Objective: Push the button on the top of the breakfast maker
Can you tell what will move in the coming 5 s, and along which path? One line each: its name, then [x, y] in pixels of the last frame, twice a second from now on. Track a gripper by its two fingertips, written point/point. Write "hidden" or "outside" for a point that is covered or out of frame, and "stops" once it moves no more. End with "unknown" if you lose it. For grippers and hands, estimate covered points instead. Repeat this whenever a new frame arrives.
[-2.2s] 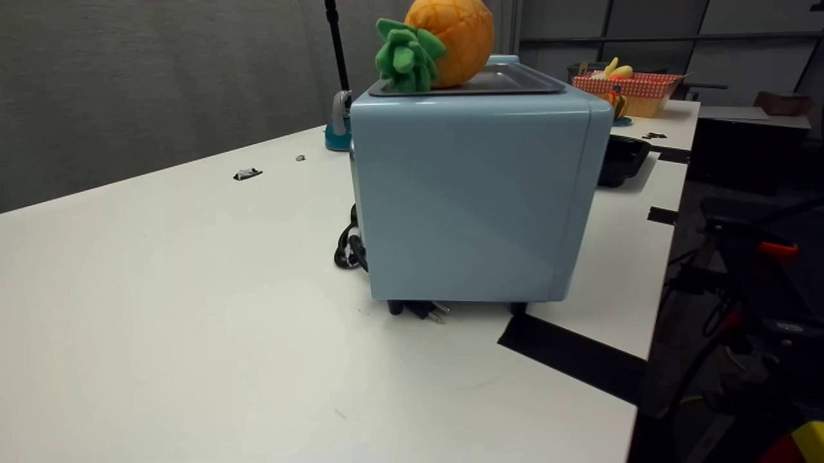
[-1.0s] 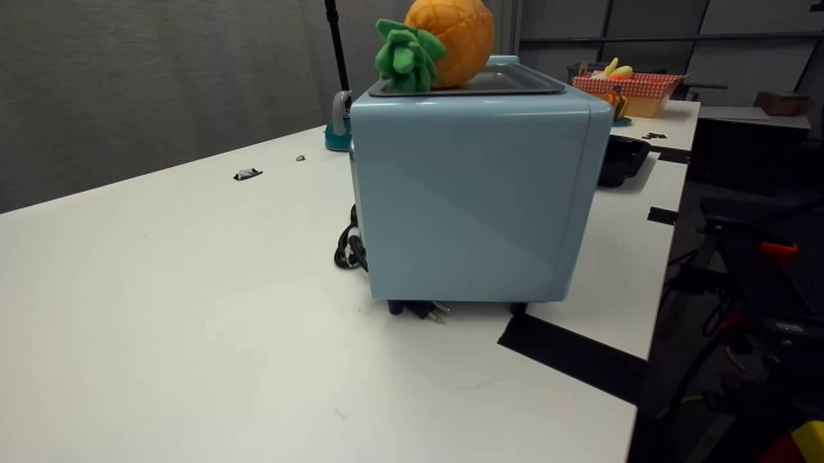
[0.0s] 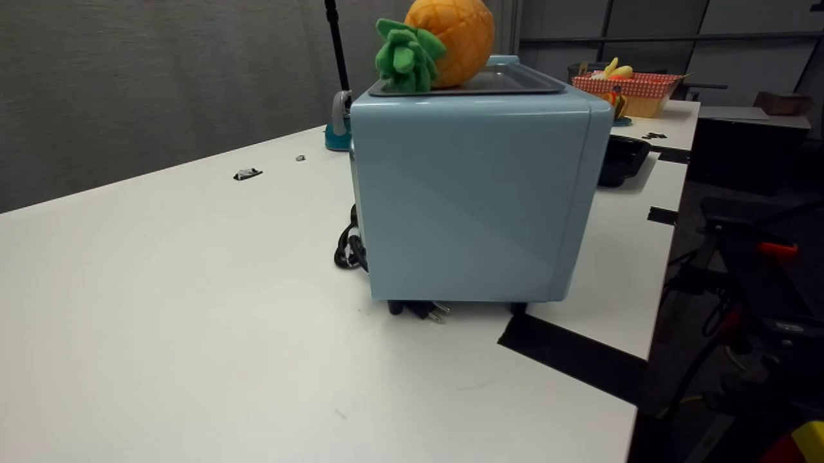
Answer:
black robot gripper: outside outside outside outside outside [425, 20]/[430, 20] [424, 25]/[430, 25] [427, 28]/[432, 28] [478, 21]/[483, 21] [507, 24]/[512, 24] outside

